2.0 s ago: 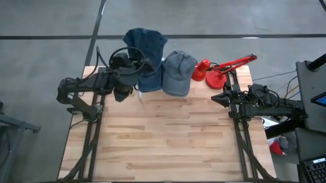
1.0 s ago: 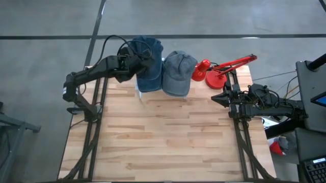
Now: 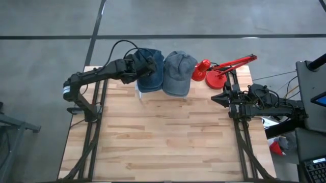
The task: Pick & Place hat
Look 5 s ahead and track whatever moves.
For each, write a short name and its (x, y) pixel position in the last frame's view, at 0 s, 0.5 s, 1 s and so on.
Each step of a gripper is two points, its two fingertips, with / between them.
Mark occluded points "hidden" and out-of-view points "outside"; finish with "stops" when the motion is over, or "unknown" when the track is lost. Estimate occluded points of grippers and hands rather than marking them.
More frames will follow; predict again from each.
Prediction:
robot's left gripper: (144, 65)/(144, 65) (146, 66)/(146, 66) (147, 66)/(148, 66) (146, 68)/(150, 65) (142, 67)/(147, 65) (137, 70)/(143, 71) (134, 76)/(139, 80) (133, 81)/(137, 86) (136, 91)/(139, 97) (131, 94)/(133, 99) (123, 93)/(125, 98)

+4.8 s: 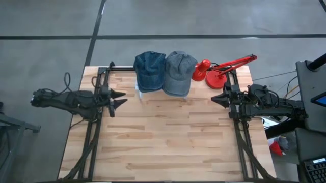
robot's right gripper: (211, 100)/(211, 99) (212, 102)/(212, 101) (209, 103)/(209, 103) (214, 105)/(214, 104) (208, 108)/(208, 107) (207, 105)/(207, 104) stops

